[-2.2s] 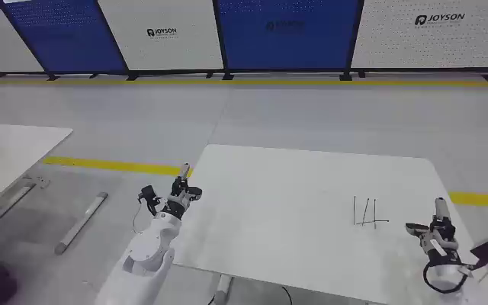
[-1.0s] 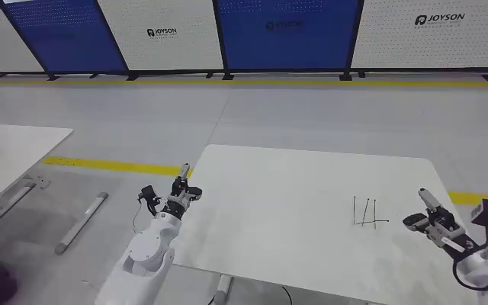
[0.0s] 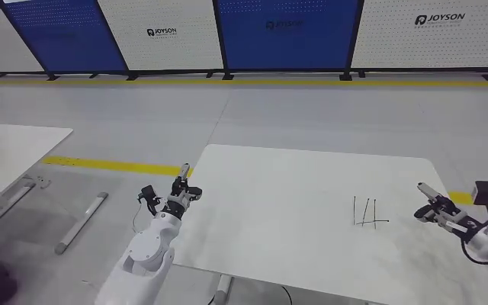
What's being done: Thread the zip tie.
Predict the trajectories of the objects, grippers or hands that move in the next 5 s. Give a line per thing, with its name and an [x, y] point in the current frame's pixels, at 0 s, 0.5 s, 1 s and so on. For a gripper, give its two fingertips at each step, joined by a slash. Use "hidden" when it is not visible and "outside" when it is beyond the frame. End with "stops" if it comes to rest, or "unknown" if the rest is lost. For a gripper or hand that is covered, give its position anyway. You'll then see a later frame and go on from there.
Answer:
black zip tie: [372, 222] [372, 222] [372, 222] [372, 222] [372, 222] [372, 222] [372, 222] [372, 222] [372, 222] [374, 221] [380, 214]
robot's right gripper: [420, 184]/[417, 210] [407, 189]/[410, 214] [392, 191]/[399, 214] [383, 213]/[394, 231] [383, 212]/[393, 231] [383, 206]/[393, 227] [380, 211]/[388, 228] [381, 214]/[386, 225] [381, 217]/[384, 225] [383, 221]/[383, 221] [392, 206]/[392, 207]

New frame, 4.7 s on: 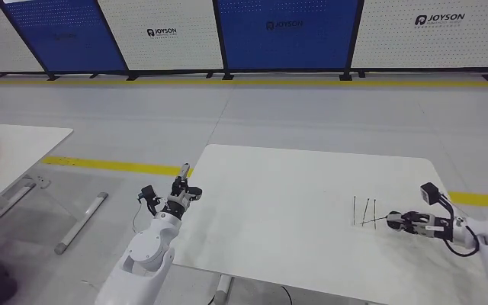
black zip tie: [375, 220] [384, 210] [376, 207] [352, 187] [343, 185] [310, 180] [309, 180] [307, 177] [298, 180] [290, 182] [283, 183]
robot's left gripper: [196, 189]/[186, 163] [196, 189]/[186, 163] [196, 189]/[186, 163] [196, 189]/[186, 163] [196, 189]/[186, 163] [196, 189]/[186, 163] [196, 189]/[186, 163] [226, 187]/[222, 164] [238, 190]/[245, 174] [242, 191]/[253, 180] [264, 202]/[271, 190]
robot's right gripper: [385, 217]/[385, 218] [396, 208]/[395, 209] [388, 207]/[388, 207] [363, 186]/[363, 186] [355, 185]/[355, 185] [319, 178]/[319, 179] [318, 178]/[318, 179] [317, 176]/[316, 177] [308, 178]/[308, 178] [302, 181]/[302, 182] [291, 182]/[291, 183]

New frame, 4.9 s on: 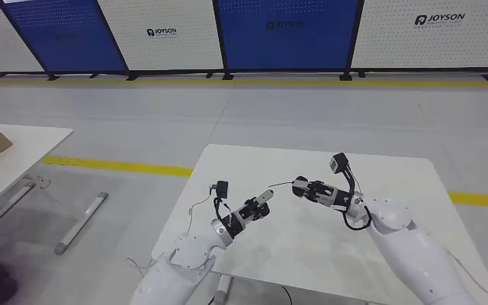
black zip tie: [284, 183] [280, 183] [275, 183] stops
robot's left gripper: [265, 203]/[272, 191] [271, 200]/[271, 180] [272, 195]/[267, 171] [279, 196]/[271, 169] [279, 191]/[271, 167] [276, 184]/[273, 171] [276, 180]/[274, 174] [275, 179]/[275, 178] [275, 179]/[275, 179] [276, 187]/[274, 175] [274, 191]/[271, 173]
robot's right gripper: [291, 182]/[291, 183] [287, 183]/[287, 183] [283, 182]/[283, 183] stops

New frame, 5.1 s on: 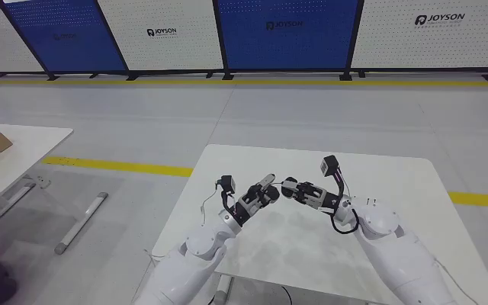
black zip tie: [272, 184] [270, 182] [265, 184] [259, 185] [257, 184] [254, 182] [246, 185] [247, 185] [260, 195] [262, 204] [266, 196]
robot's left gripper: [275, 189]/[272, 173] [275, 180]/[275, 180] [275, 181]/[275, 181] [264, 183]/[264, 183] [266, 189]/[266, 189] [259, 181]/[258, 180] [251, 183]/[251, 183] [251, 182]/[251, 182] [267, 193]/[267, 193] [268, 204]/[268, 204] [273, 198]/[273, 197]
robot's right gripper: [281, 183]/[281, 183] [281, 182]/[281, 183] [280, 183]/[280, 184] [309, 171]/[306, 192] [319, 170]/[314, 193] stops

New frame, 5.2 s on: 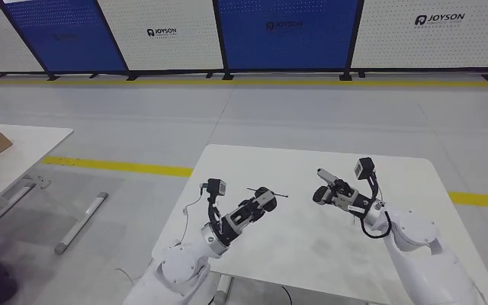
black zip tie: [268, 192] [266, 190] [273, 198] [279, 200] [282, 203] [277, 201] stops
robot's left gripper: [274, 191]/[274, 191] [272, 188]/[272, 188] [281, 199]/[282, 199] [281, 197]/[282, 197] [286, 195]/[286, 195] [283, 199]/[283, 199] stops
robot's right gripper: [319, 170]/[314, 193] [319, 170]/[314, 193] [319, 170]/[314, 193] [319, 170]/[314, 193] [319, 170]/[314, 193] [319, 170]/[314, 193] [315, 175]/[318, 196] [329, 175]/[352, 192] [331, 174]/[361, 188] [338, 184]/[371, 198] [341, 181]/[374, 194]

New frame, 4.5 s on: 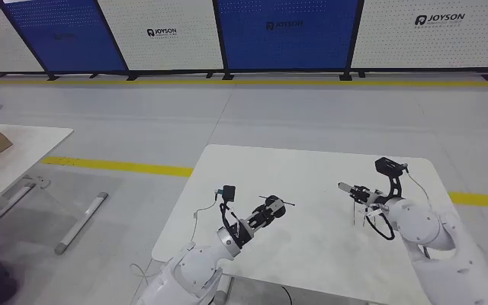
robot's right gripper: [338, 184]/[371, 198] [341, 181]/[374, 194] [350, 196]/[382, 199] [352, 193]/[384, 202] [349, 193]/[386, 204] [343, 197]/[382, 208] [352, 204]/[369, 210] [355, 207]/[372, 214] [357, 210]/[370, 214] stops

